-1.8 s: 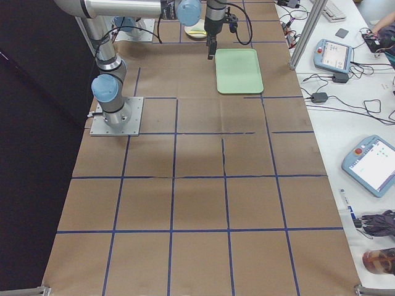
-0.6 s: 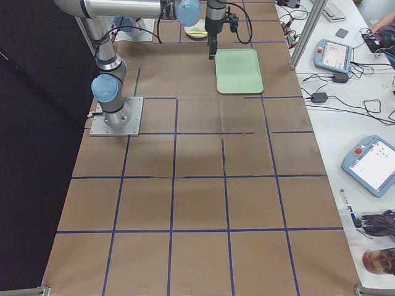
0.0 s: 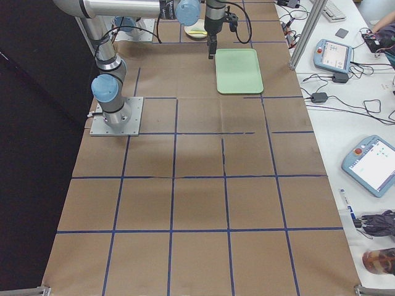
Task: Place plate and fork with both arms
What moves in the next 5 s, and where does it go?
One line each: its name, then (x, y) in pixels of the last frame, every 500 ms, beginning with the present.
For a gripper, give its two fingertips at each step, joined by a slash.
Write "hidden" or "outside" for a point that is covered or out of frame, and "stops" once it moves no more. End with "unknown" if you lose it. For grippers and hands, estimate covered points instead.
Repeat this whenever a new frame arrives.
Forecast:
white round plate: (197, 29) (197, 29) (197, 29) (197, 29) (197, 29) (197, 29) (199, 29) (202, 29) (206, 30) (219, 36) (230, 43)
yellow plastic fork: (197, 32) (197, 32) (197, 32) (197, 32) (197, 32) (197, 32) (200, 32) (204, 32) (208, 33) (220, 40) (230, 47)
pale green spoon: (198, 29) (198, 29) (198, 29) (198, 29) (198, 29) (198, 29) (200, 29) (204, 29) (208, 30) (220, 36) (231, 44)
robot's left gripper: outside/(202, 3) outside outside/(203, 5) (200, 8)/(201, 12) (200, 13)/(200, 18) (200, 17)/(200, 21) (199, 20)/(199, 22) (200, 21)/(200, 22) (204, 21)/(204, 21) (215, 25)/(215, 25) (227, 34)/(227, 34)

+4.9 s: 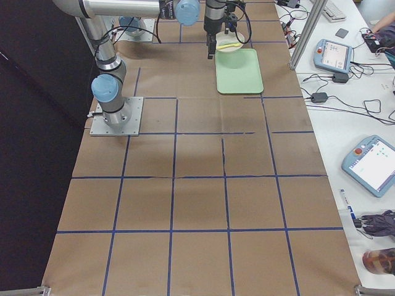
white round plate: (230, 42) (234, 55) (236, 60) (237, 63) stops
yellow plastic fork: (230, 46) (235, 60) (236, 64) (238, 67) stops
pale green spoon: (231, 43) (236, 57) (238, 61) (239, 64) stops
robot's left gripper: (226, 33)/(226, 33) (232, 47)/(232, 48) (237, 53)/(237, 53) (240, 55)/(240, 55) (238, 55)/(238, 56) (239, 54)/(239, 54) (240, 49)/(240, 52) (236, 24)/(234, 30) outside outside outside/(199, 3)

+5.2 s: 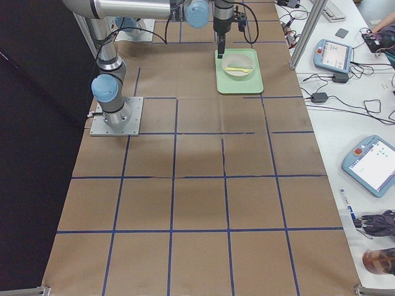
robot's left gripper: outside/(198, 6) outside/(197, 6) outside/(201, 2) outside stops
robot's right gripper: (219, 45)/(219, 58) (228, 42)/(228, 54) (240, 37)/(241, 48) (246, 39)/(247, 49) (244, 49)/(245, 56) (242, 60)/(242, 66) (241, 65)/(241, 71) (240, 66)/(240, 71) (239, 66)/(239, 72) stops

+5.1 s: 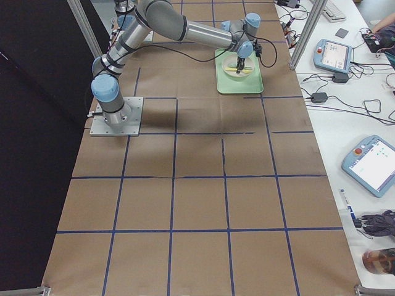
yellow plastic fork: (238, 70) (239, 66) (240, 63) (241, 64) (241, 71) (241, 81) (241, 89) stops
robot's right gripper: (237, 68)/(238, 73) (238, 69)/(238, 71) (240, 63)/(240, 65) (241, 62)/(241, 64) (242, 76)/(242, 78) (240, 86)/(240, 88) (242, 79)/(243, 89) (239, 68)/(241, 79) (227, 55)/(229, 67) (217, 42)/(218, 55) (215, 45)/(216, 56)

